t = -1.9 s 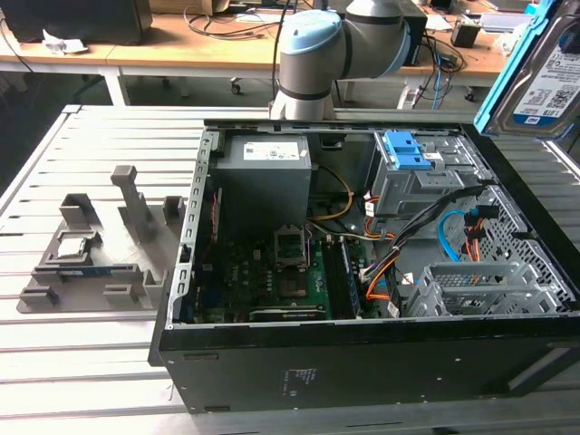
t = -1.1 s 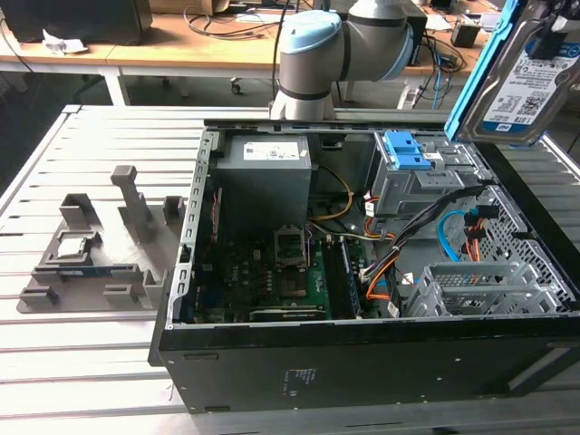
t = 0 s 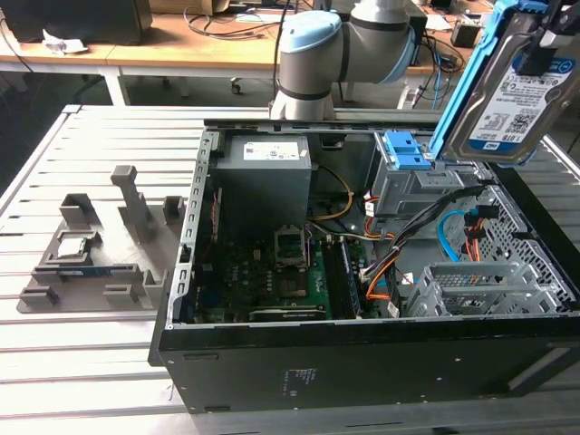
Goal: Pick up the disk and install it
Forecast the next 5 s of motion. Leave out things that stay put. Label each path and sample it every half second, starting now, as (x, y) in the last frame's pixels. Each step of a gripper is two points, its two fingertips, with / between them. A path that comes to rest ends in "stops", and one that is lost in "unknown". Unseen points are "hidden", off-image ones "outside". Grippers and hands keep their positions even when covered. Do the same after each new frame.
hard drive in blue caddy: (510, 82) (516, 98) (527, 115) (540, 141) (552, 180) (549, 202) (539, 214) (520, 205) stops
black two-finger gripper: (530, 73)/(524, 67) (539, 89)/(533, 82) (554, 107)/(547, 100) (564, 119)/(556, 111) outside outside (571, 216)/(564, 207) (549, 206)/(543, 198) stops

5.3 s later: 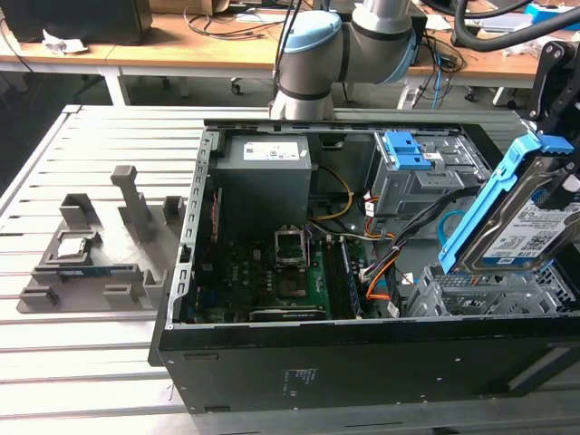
hard drive in blue caddy: (520, 207) (518, 208) (516, 211) (513, 214) (511, 217) (510, 220) (508, 223) (504, 230) (497, 238) (488, 256) (478, 275)
black two-finger gripper: (549, 208)/(543, 199) (547, 209)/(541, 201) (545, 211)/(539, 203) (542, 214)/(536, 206) (540, 217)/(533, 208) (538, 220)/(531, 211) (536, 223)/(529, 214) (531, 229)/(525, 221) (525, 237)/(519, 229) (520, 243)/(510, 228) (516, 249)/(501, 226)

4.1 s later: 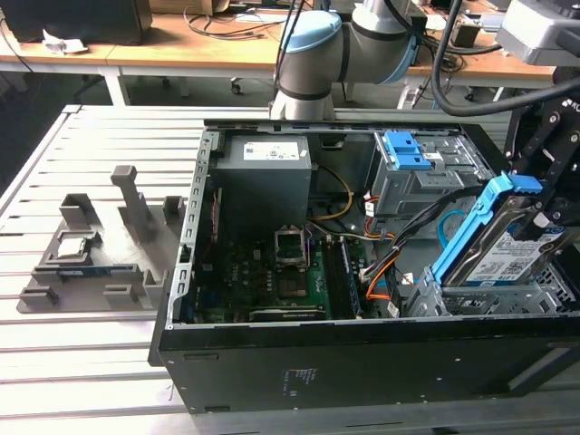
hard drive in blue caddy: (496, 240) (486, 260) (476, 279) (468, 295) stops
black two-finger gripper: (524, 238)/(517, 230) (519, 244)/(508, 228) (515, 250)/(499, 226) (510, 253)/(493, 225) (506, 248)/(496, 232) (503, 243)/(499, 237) (504, 242)/(500, 236) (503, 230)/(500, 225) (500, 217)/(497, 213) (492, 217)/(488, 211) (489, 219)/(485, 210)

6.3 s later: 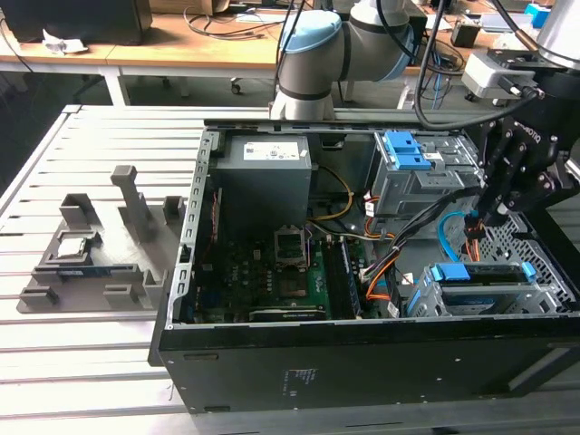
orange and red SATA power cable: (478, 231) (476, 232) (475, 233) (476, 234) (478, 242) (483, 249) (487, 254) stops
black two-finger gripper: (491, 225)/(484, 211) (489, 223)/(485, 215) (488, 223)/(486, 217) (489, 224)/(487, 218) (495, 240)/(492, 235) (503, 256)/(500, 250) (511, 269)/(508, 263) stops

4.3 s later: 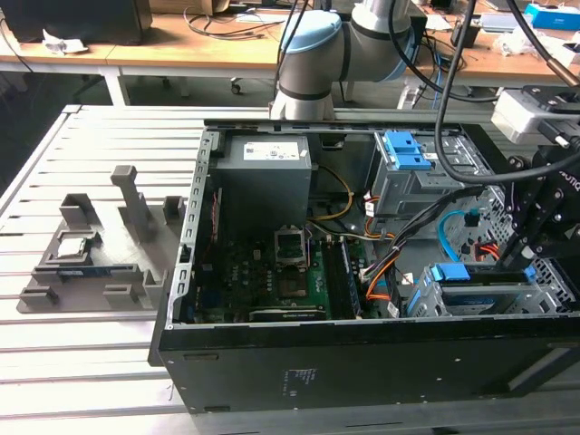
black two-finger gripper: (510, 269)/(507, 263) (510, 269)/(507, 263) (510, 269)/(506, 263) (508, 269)/(504, 263) (506, 269)/(503, 264) (507, 270)/(502, 263) (508, 271)/(502, 262) (509, 273)/(503, 261) (511, 274)/(503, 260) (516, 266)/(508, 253) (517, 255)/(513, 248)

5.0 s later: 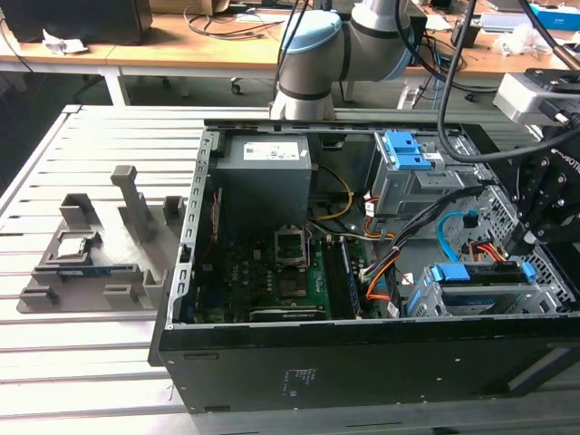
black two-finger gripper: (517, 255)/(513, 248) (516, 251)/(512, 245) (516, 247)/(513, 241) (521, 240)/(517, 235) (525, 234)/(521, 229) (527, 232)/(522, 226) (530, 234)/(522, 223) (535, 238)/(520, 215) (521, 237)/(507, 215) (502, 236)/(489, 217) (483, 235)/(472, 219)

